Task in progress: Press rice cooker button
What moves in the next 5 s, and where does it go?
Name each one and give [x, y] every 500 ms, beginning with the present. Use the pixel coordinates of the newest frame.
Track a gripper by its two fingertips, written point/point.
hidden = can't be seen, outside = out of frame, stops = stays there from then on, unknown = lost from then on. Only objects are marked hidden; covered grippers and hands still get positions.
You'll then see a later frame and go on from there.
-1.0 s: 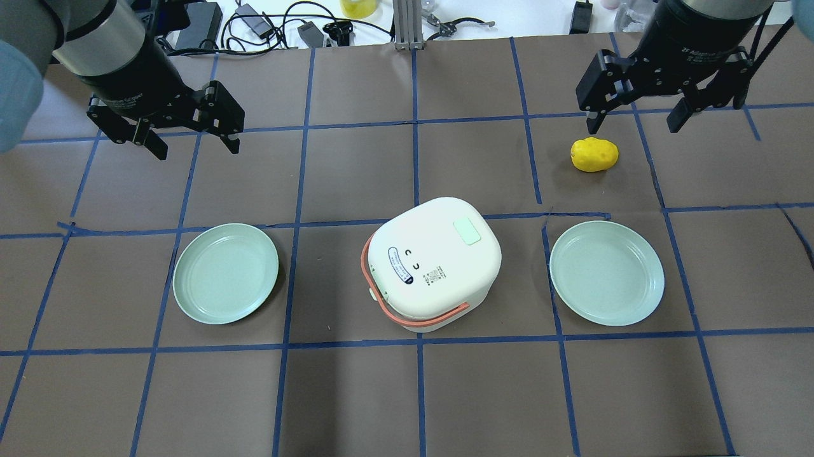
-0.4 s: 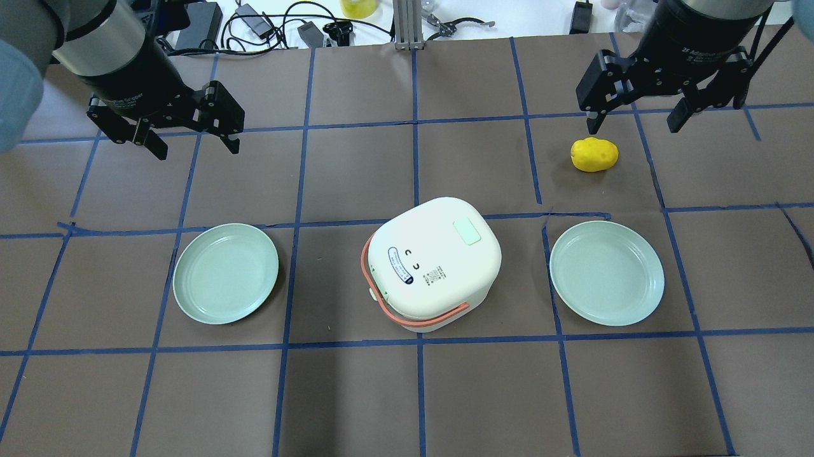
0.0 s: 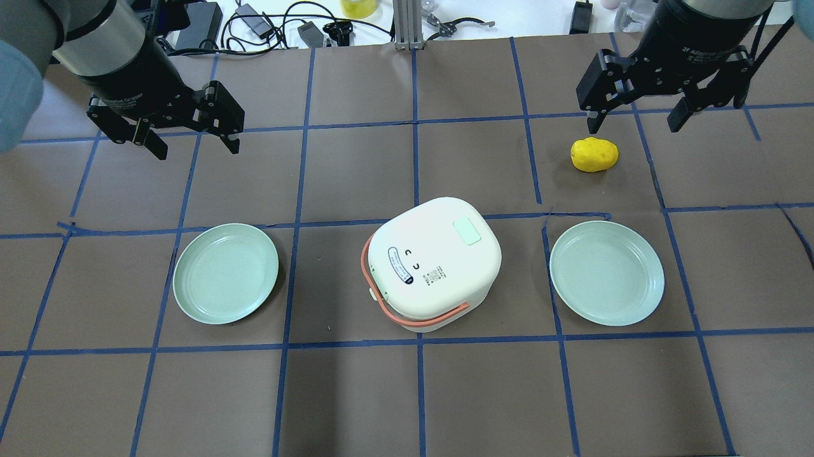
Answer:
robot's right gripper: [594, 127]/[669, 125] [594, 129]/[668, 128] [595, 134]/[669, 133] [592, 137]/[646, 137] [556, 162]/[558, 162] [500, 191]/[500, 191] [483, 217]/[483, 217] [475, 225]/[475, 225] [470, 229]/[470, 229] stops

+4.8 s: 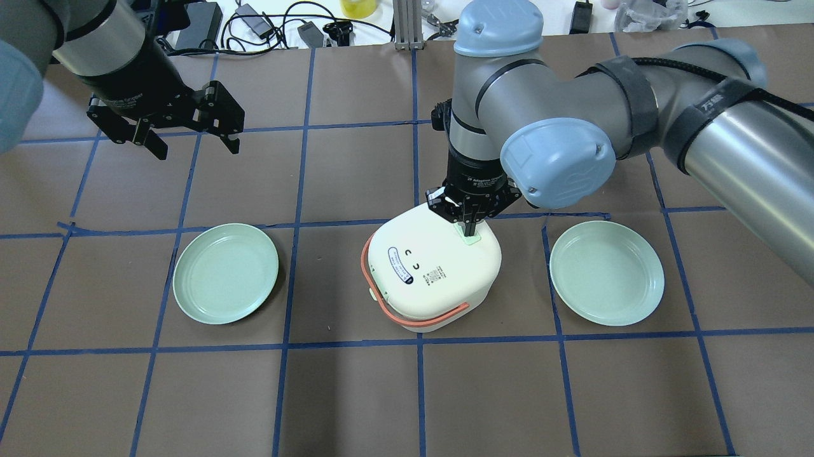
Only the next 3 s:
robot's right gripper: [469, 231]/[469, 231] [469, 229]/[469, 229] [453, 197]/[473, 195] [450, 137]/[521, 135] [532, 112]/[606, 110] [590, 103]/[665, 100] [592, 101]/[669, 99]

